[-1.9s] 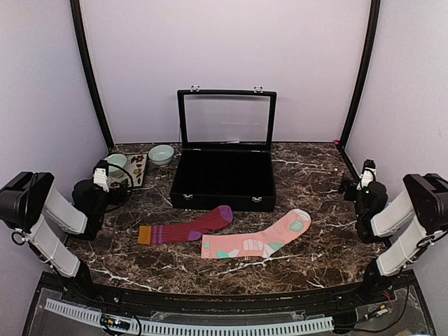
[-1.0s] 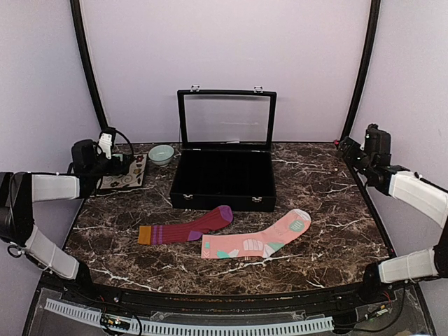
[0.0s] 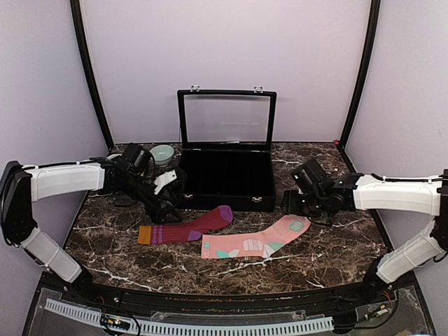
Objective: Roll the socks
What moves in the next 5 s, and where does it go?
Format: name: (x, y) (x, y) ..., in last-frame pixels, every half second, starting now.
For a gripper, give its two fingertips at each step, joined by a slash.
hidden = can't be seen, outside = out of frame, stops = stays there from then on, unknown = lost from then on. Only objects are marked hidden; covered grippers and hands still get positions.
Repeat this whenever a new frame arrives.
pink patterned sock: (258, 239) (258, 239) (262, 235) (266, 230) (268, 230) stops
robot's left gripper: (176, 200)/(181, 220) (217, 226)/(214, 248) (225, 241)/(220, 263) (231, 240)/(224, 264) (202, 221)/(196, 245) (210, 221)/(209, 238) (205, 211)/(207, 226) (201, 201)/(205, 216) (199, 205)/(201, 222) (190, 224)/(191, 242) (182, 224)/(183, 243)
robot's right gripper: (282, 204)/(300, 207) (291, 222)/(303, 224) (295, 211)/(305, 213) (290, 199)/(300, 200) (289, 177)/(304, 177) (281, 197)/(289, 195) (265, 211)/(271, 209) (264, 199)/(269, 198) (261, 190)/(273, 188) (246, 226)/(264, 218) (234, 255)/(249, 246)

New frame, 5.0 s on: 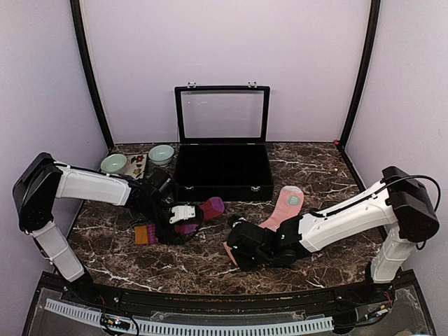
robot's left gripper: (182, 224)/(183, 243) (184, 219)/(183, 239) (202, 225)/(198, 245) (225, 229)/(217, 250) (229, 238)/(220, 255) (231, 243)/(221, 260) (213, 234)/(205, 251) (183, 221)/(180, 236) (181, 221)/(178, 236) (184, 220)/(181, 236) (206, 239)/(198, 256)
robot's right gripper: (234, 255)/(249, 246) (229, 259)/(244, 249) (245, 235)/(262, 230) (278, 223)/(293, 223) (279, 218)/(290, 218) (277, 214)/(290, 214) (244, 236)/(263, 225) (231, 268)/(246, 255) (237, 263)/(250, 253) (239, 259)/(244, 256) (243, 259)/(245, 257)

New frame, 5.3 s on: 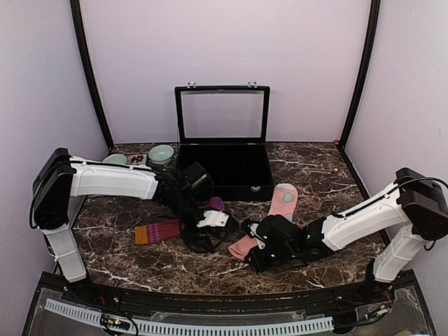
robot's left gripper: (220, 239)/(214, 252) (230, 245)/(222, 257) (236, 246)/(227, 259) (240, 244)/(231, 257) (241, 249)/(235, 259) (246, 240)/(237, 255) (243, 248)/(239, 254) (240, 252)/(239, 253) (235, 256)/(235, 257) (239, 260)/(238, 261) (240, 261)/(239, 262)
robot's right gripper: (246, 260)/(247, 259) (246, 259)/(248, 259) (249, 260)/(251, 259) (251, 260)/(253, 259) (251, 260)/(253, 259) (251, 260)/(252, 259) (251, 259)/(253, 259) (252, 253)/(262, 250) (257, 243)/(270, 239) (259, 270)/(272, 255) (248, 283)/(255, 268)

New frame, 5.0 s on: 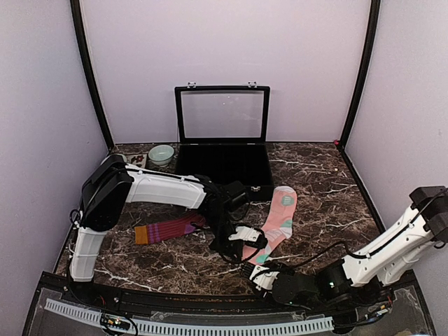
robot's left gripper: (240, 261)/(239, 262) (236, 266)/(236, 267) (237, 266)/(236, 267) (237, 265)/(237, 266) (237, 266)/(236, 267) (237, 264)/(234, 268) (212, 243)/(208, 252) (221, 241)/(217, 251) (254, 224)/(253, 234) (266, 225)/(267, 235) (275, 222)/(277, 231)
robot's right gripper: (248, 283)/(255, 268) (245, 277)/(252, 264) (246, 274)/(249, 267) (243, 272)/(249, 263) (242, 272)/(247, 265) (248, 269)/(248, 268) (252, 263)/(253, 263) (262, 270)/(262, 270) (263, 273)/(263, 273) (262, 276)/(263, 276) (268, 277)/(268, 277)

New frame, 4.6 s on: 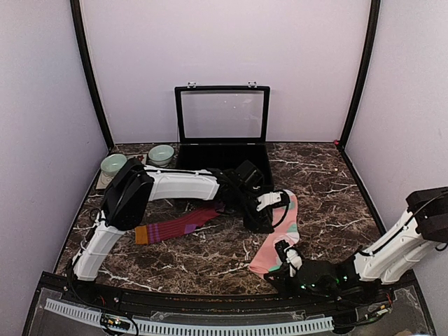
pink patterned sock: (281, 234) (281, 236) (282, 237) (283, 237) (283, 239) (285, 242) (272, 233) (252, 219) (234, 215) (218, 212) (218, 212)
robot's left gripper: (271, 222)/(272, 232) (276, 221)/(279, 230) (280, 228)/(280, 228) (283, 218)/(285, 225) (287, 199)/(295, 219) (286, 213)/(289, 229) (287, 230)/(287, 232) (251, 188)/(251, 189) (214, 189)/(223, 208) (194, 181)/(202, 204) (209, 239)/(208, 252)
robot's right gripper: (264, 277)/(265, 277) (268, 277)/(268, 277) (265, 277)/(266, 277) (268, 276)/(269, 276) (270, 280)/(270, 280) (275, 281)/(276, 281) (276, 280)/(276, 280) (251, 259)/(251, 259) (228, 251)/(229, 251) stops

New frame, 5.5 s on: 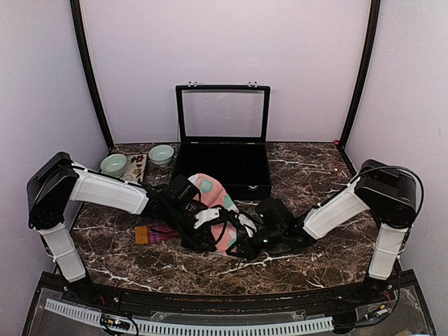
robot's left gripper: (214, 242)/(215, 250) (216, 242)/(216, 256) (217, 243)/(217, 253) (218, 249)/(218, 249) (218, 249)/(218, 249) (217, 249)/(217, 249) (217, 251)/(217, 251) stops
robot's right gripper: (228, 252)/(228, 252) (227, 252)/(228, 252) (227, 252)/(228, 252) (227, 252)/(229, 251) (228, 230)/(231, 228) (221, 230)/(221, 230) (222, 219)/(222, 219) (223, 215)/(223, 215) (236, 222)/(241, 218) (228, 258)/(230, 250) (224, 258)/(227, 248)

